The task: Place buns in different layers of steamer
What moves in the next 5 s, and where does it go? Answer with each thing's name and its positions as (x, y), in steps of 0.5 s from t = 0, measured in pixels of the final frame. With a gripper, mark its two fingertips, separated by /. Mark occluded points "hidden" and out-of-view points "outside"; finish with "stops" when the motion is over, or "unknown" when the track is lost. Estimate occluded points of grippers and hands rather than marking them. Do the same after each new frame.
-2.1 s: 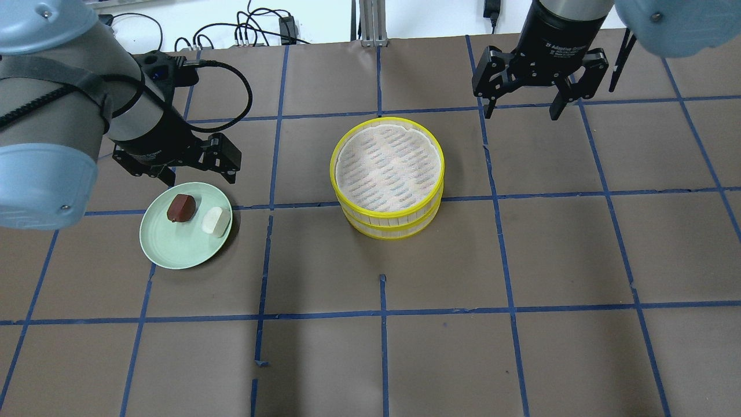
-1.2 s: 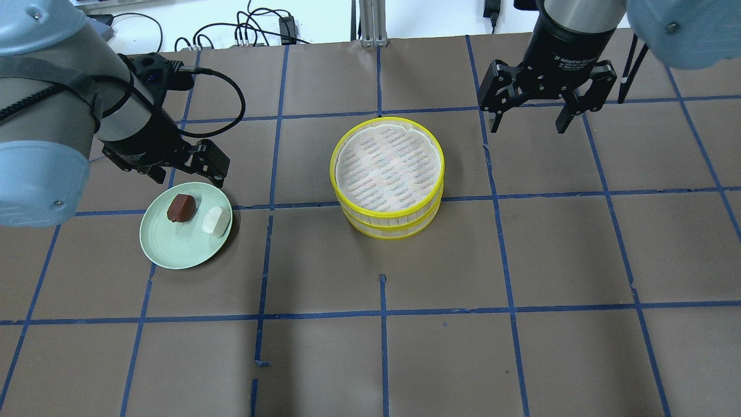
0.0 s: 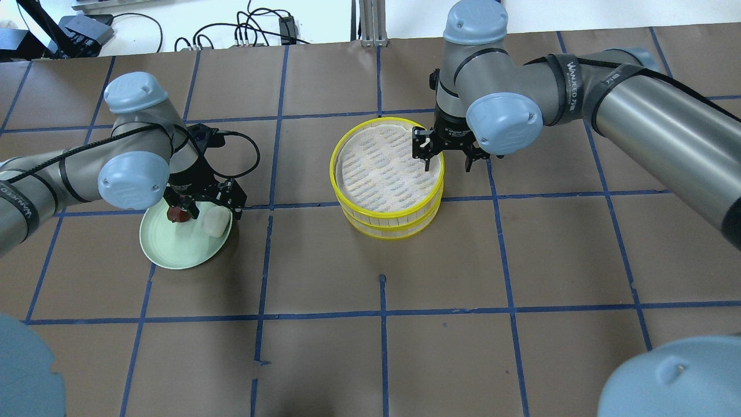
yellow-rimmed steamer tray: (388, 173) (392, 173) (405, 168) (465, 154) (483, 152) (485, 152) (485, 152) (484, 152) (482, 151) (475, 148) (458, 150)
white bun: (215, 221) (213, 221) (212, 217) (212, 217) (213, 216) (222, 192) (269, 174) (326, 178) (373, 179) (396, 173) (398, 173)
robot's left gripper: (199, 215)/(238, 215) (204, 221)/(232, 222) (200, 208)/(227, 210) (199, 209)/(225, 210) (209, 212)/(217, 213) (202, 189)/(204, 189) (266, 169)/(269, 169) (347, 170)/(349, 169) (351, 170)/(369, 165) (323, 161)/(365, 153) (224, 149)/(267, 155)
robot's right gripper: (427, 165)/(467, 166) (443, 169)/(453, 169) (459, 163)/(463, 162) (521, 142)/(525, 141) (542, 139)/(547, 138) (543, 138)/(547, 137) (543, 139)/(547, 139) (542, 139)/(546, 139) (541, 138)/(545, 138) (535, 139)/(539, 138) (519, 141)/(523, 141)

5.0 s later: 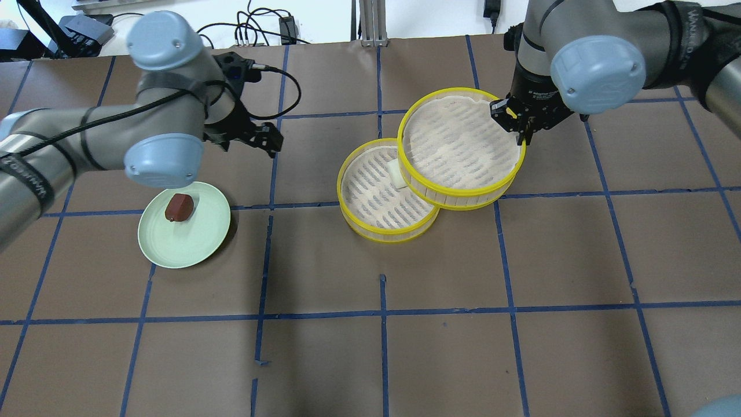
yellow-rimmed steamer tray: (461, 149) (427, 155) (390, 164) (390, 168) (390, 172) stops
brown bun: (178, 209) (178, 209) (178, 209) (178, 209) (178, 209) (175, 207) (172, 183) (229, 164) (291, 145) (351, 147) (368, 155)
robot's left gripper: (233, 148)/(276, 153) (165, 184)/(206, 192) (165, 199)/(204, 208) (160, 200)/(199, 209) (166, 205)/(202, 213) (162, 210)/(182, 216) (167, 189)/(170, 190) (218, 160)/(222, 161) (286, 149)/(289, 149) (348, 154)/(351, 153) (345, 163)/(372, 155)
robot's right gripper: (521, 141)/(525, 140) (483, 151)/(487, 151) (444, 164)/(448, 164) (438, 171)/(442, 171) (445, 173)/(449, 173) (445, 176)/(449, 177) (443, 175)/(446, 176) (439, 174)/(452, 175) (451, 147)/(499, 146) (483, 135)/(536, 136) (486, 135)/(539, 136)

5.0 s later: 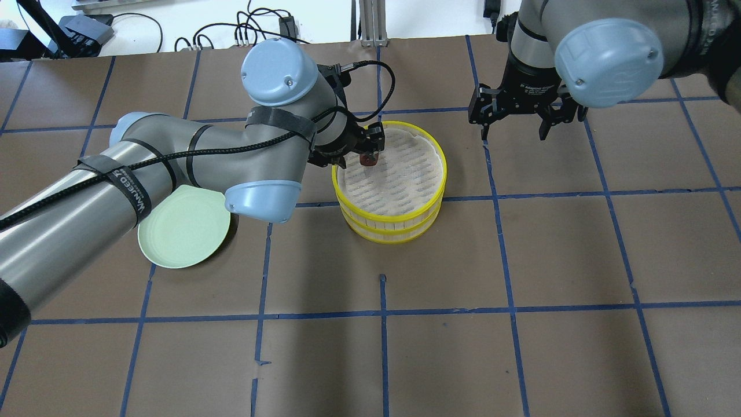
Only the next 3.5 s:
robot's left gripper: (346, 163)/(372, 155) (313, 160)/(359, 159) (245, 153)/(292, 160) (199, 149)/(248, 157) (164, 150)/(217, 157) (146, 161)/(204, 168) (154, 170)/(211, 176) (154, 174)/(212, 181)
robot's right gripper: (486, 135)/(539, 136) (491, 136)/(546, 136) (492, 134)/(548, 134) (493, 132)/(550, 133) (496, 131)/(554, 131) (498, 128)/(557, 128) stops

